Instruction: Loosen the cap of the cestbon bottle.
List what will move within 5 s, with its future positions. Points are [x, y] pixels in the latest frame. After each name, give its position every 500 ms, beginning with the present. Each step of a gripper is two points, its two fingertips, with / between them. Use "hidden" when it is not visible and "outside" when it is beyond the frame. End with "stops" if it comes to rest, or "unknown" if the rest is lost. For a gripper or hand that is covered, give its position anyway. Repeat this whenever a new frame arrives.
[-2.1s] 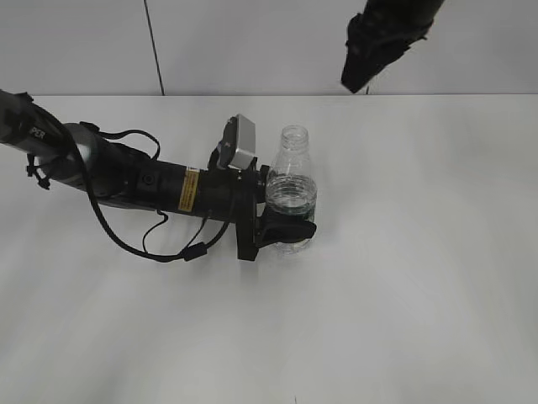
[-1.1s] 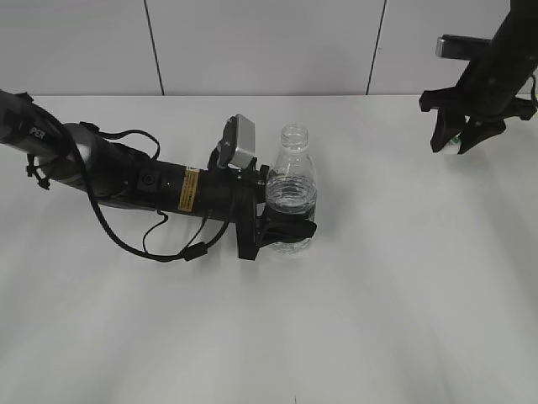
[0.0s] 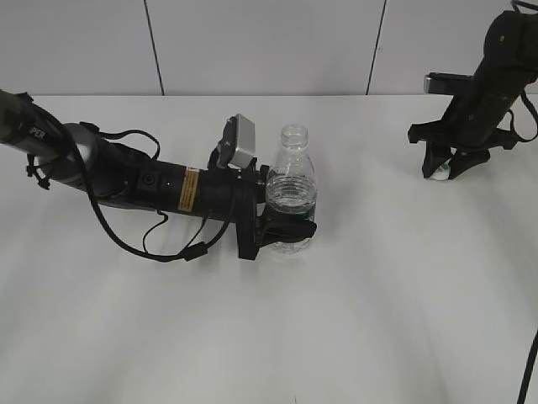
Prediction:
clear water bottle with green label: [292, 192] [291, 182] [289, 172] [287, 167] [285, 165] stops
robot's left gripper: [313, 206]/[316, 229] [312, 206]/[316, 229] [307, 189]/[315, 209] [301, 175]/[312, 192] [294, 185]/[307, 206] [295, 179]/[309, 201] [294, 140]/[310, 161] [270, 99]/[293, 114] [220, 49]/[249, 54] [198, 64]/[226, 64] [181, 81]/[208, 78]
robot's right gripper: [422, 175]/[441, 176] [419, 178]/[448, 179] [427, 150]/[459, 151] [430, 125]/[462, 125] [430, 122]/[462, 122] [431, 122]/[463, 122] [432, 122]/[464, 123] [445, 87]/[480, 87] [472, 34]/[511, 35] [520, 77]/outside outside

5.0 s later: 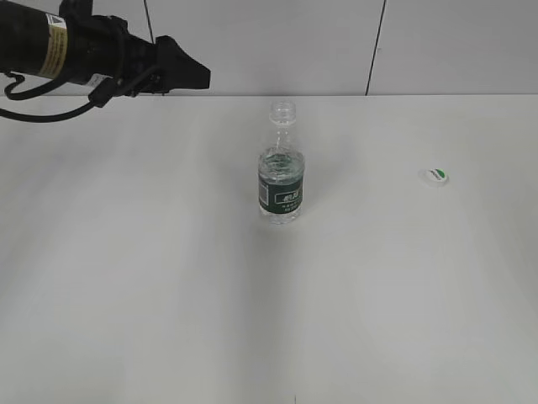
robot's left gripper: [181, 82]/[208, 80] [178, 57]/[205, 54] [183, 58]/[209, 54] [184, 59]/[210, 54] [167, 51]/[196, 46] [89, 12]/[130, 8] [74, 47]/[119, 48] [25, 78]/[72, 73] [30, 100]/[77, 100] outside/[28, 89] outside

